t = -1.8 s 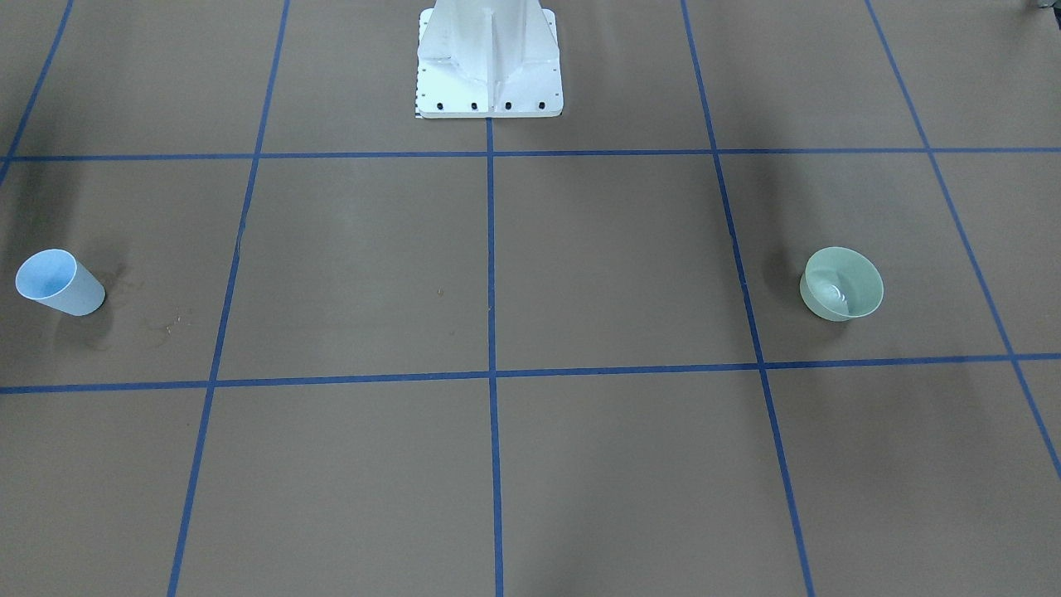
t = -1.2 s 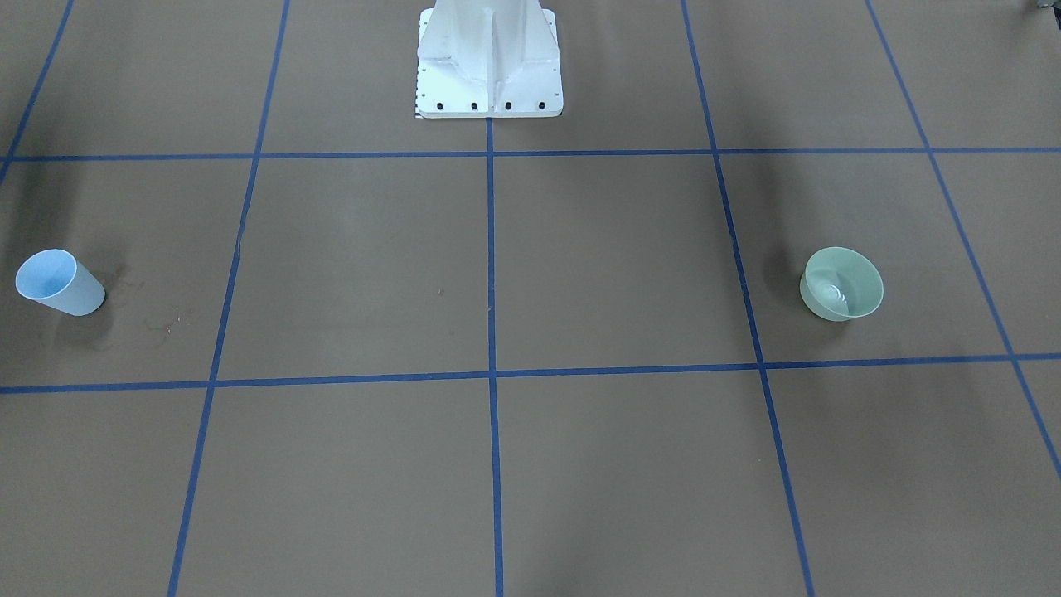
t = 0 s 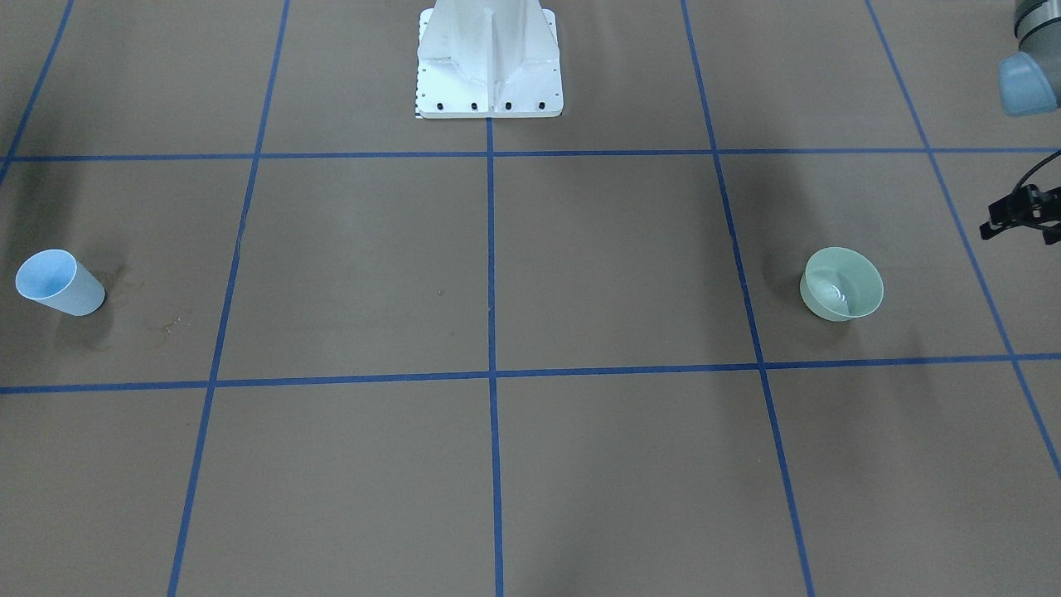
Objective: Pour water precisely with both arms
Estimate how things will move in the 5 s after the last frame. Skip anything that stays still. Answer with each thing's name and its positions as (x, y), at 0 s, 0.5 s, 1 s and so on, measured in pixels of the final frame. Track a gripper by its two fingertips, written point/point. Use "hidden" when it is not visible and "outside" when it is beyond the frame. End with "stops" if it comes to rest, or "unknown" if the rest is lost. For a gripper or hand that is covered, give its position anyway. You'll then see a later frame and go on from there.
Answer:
pale green bowl: (841, 284) (841, 284) (841, 284) (841, 284) (806, 281) (723, 275) (634, 275) (539, 281) (493, 287) stops
robot's left gripper: (1043, 241)/(985, 235) (965, 263)/(910, 257) (925, 285)/(873, 282) (904, 292)/(855, 290) (871, 292)/(860, 292) (804, 281)/(803, 280) (633, 267)/(632, 267) (545, 277)/(543, 277) (529, 286)/(528, 286) stops

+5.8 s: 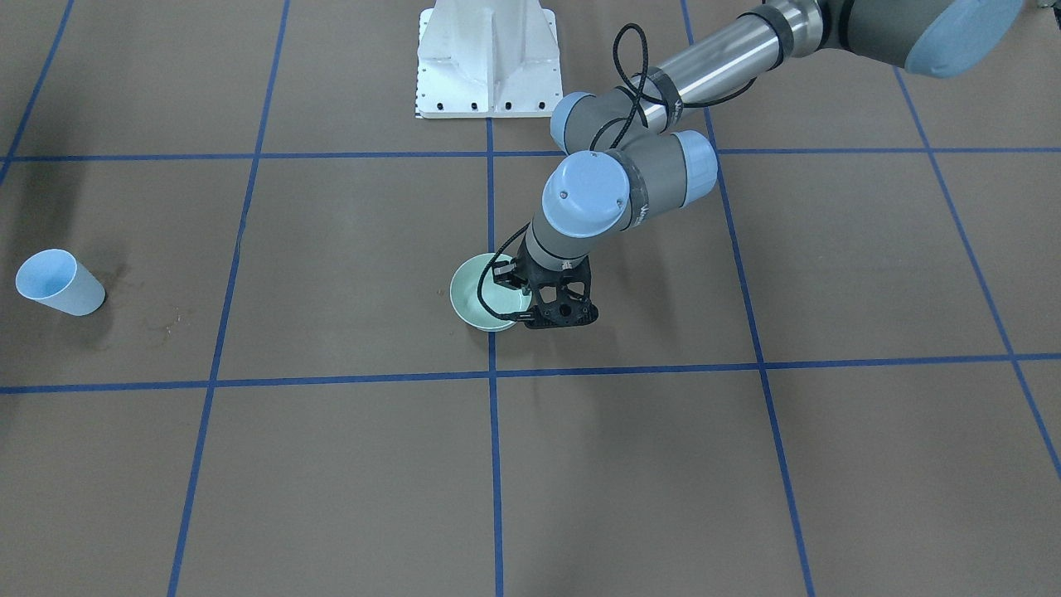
robot's left gripper: (526, 290)/(524, 290) (529, 291)/(517, 291) (530, 290)/(508, 290) (611, 268)/(568, 268) (644, 260)/(602, 260) stops
robot's right gripper: outside outside outside outside (23, 232)/outside (36, 239)/outside (65, 243)/(7, 278) (86, 256)/(28, 289) (92, 264)/(32, 296) stops

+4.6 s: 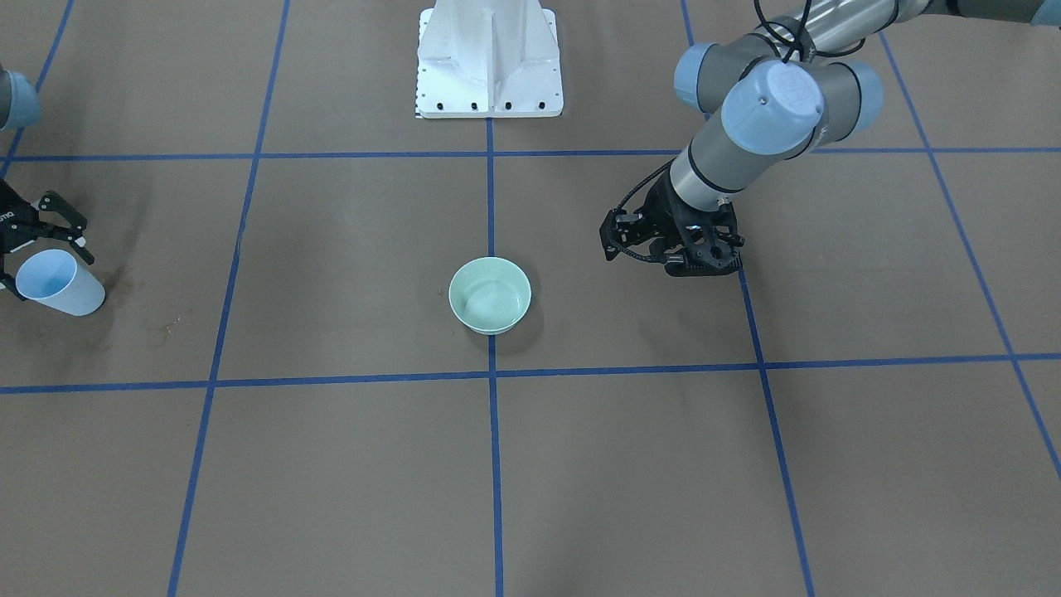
light blue cup: (60, 282) (60, 282) (60, 282) (81, 285) (123, 291) (164, 297) (224, 294) (305, 281) (386, 268) (431, 262) (431, 266)
robot's left gripper: (650, 255)/(608, 255) (650, 254)/(608, 255) (650, 255)/(608, 255) (649, 254)/(607, 254) (649, 253)/(607, 253) (652, 255)/(610, 255) (658, 258)/(618, 259) (667, 263)/(627, 265) (674, 265)/(634, 267) (675, 264)/(635, 266) (699, 262)/(659, 264)
robot's right gripper: (91, 265)/(30, 297) (95, 267)/(34, 300) (94, 274)/(33, 306) (93, 278)/(40, 306) (106, 281)/(63, 306) (157, 295)/(115, 320) (263, 290)/(220, 315) (393, 262)/(352, 283) (438, 250)/(402, 273) (453, 256)/(420, 280) (448, 258)/(419, 283)

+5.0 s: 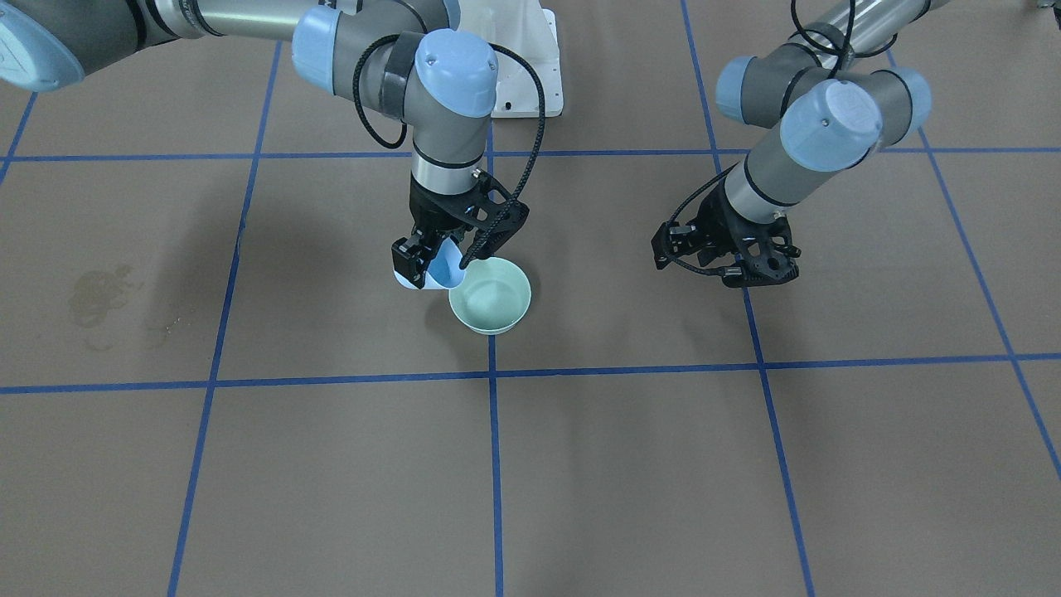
light blue cup: (431, 265) (434, 270) (436, 273) (433, 270) (431, 268) (430, 267) (433, 265) (437, 262) (441, 259) (322, 266) (205, 273)
robot's left gripper: (695, 263)/(656, 264) (744, 259)/(704, 259) (755, 258)/(715, 258) (763, 257)/(724, 257) (768, 255)/(728, 256) (770, 254)/(731, 255) (773, 254)/(734, 255) (774, 255)/(735, 255) (770, 253)/(731, 252) (756, 247)/(715, 245) (748, 236)/(706, 233)
robot's right gripper: (448, 258)/(419, 283) (453, 264)/(433, 292) (445, 263)/(435, 292) (439, 264)/(438, 294) (438, 263)/(442, 294) (434, 263)/(441, 294) (436, 259)/(446, 289) (437, 253)/(449, 282) (430, 271)/(430, 295) (355, 276)/(322, 299) (239, 273)/(190, 291)

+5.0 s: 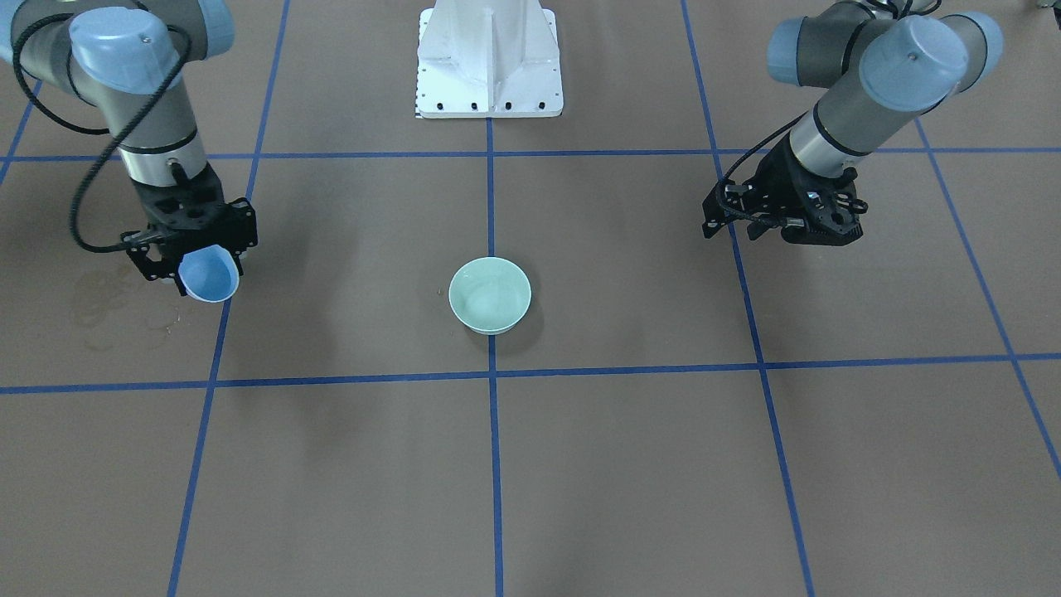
light blue cup: (209, 274) (137, 267) (69, 261) (63, 275) (58, 289) (59, 306) (62, 309) (66, 307) stops
robot's left gripper: (748, 236)/(707, 233) (747, 235)/(706, 231) (748, 233)/(707, 229) (749, 230)/(707, 227) (750, 231)/(709, 227) (752, 227)/(711, 224) (756, 218)/(714, 215) stops
robot's right gripper: (244, 273)/(196, 292) (163, 260)/(111, 269) (97, 271)/(47, 272) (75, 290)/(28, 286) (87, 311)/(44, 306) (79, 322)/(36, 315) (86, 323)/(43, 316) (89, 322)/(46, 315) (95, 319)/(35, 308) (97, 308)/(36, 299) (69, 303)/(7, 294)

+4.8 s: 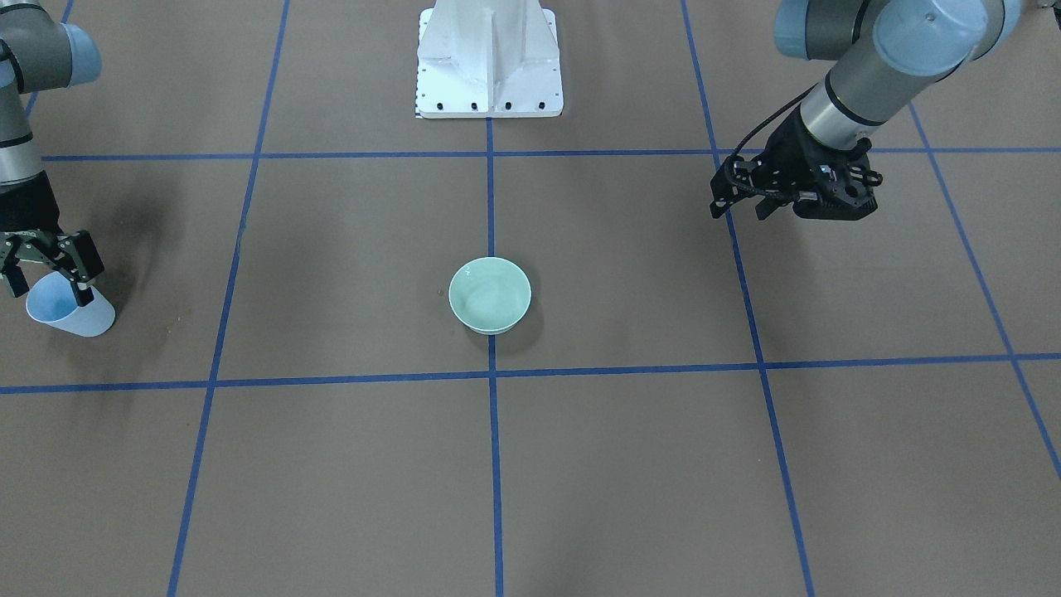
pale green bowl: (489, 295) (489, 295) (489, 295) (489, 295) (493, 295) (501, 293) (510, 292) (619, 281) (736, 270) (852, 258) (866, 257)
robot's left gripper: (756, 216)/(714, 213) (734, 224)/(691, 222) (636, 253)/(592, 255) (566, 279)/(521, 282) (544, 286)/(506, 289) (526, 289)/(519, 290) (559, 286)/(558, 286) (732, 263)/(731, 263) (856, 265)/(855, 265) (894, 257)/(893, 257) (922, 250)/(895, 251)
robot's right gripper: (82, 304)/(20, 295) (34, 297)/outside outside outside outside outside outside outside outside stops

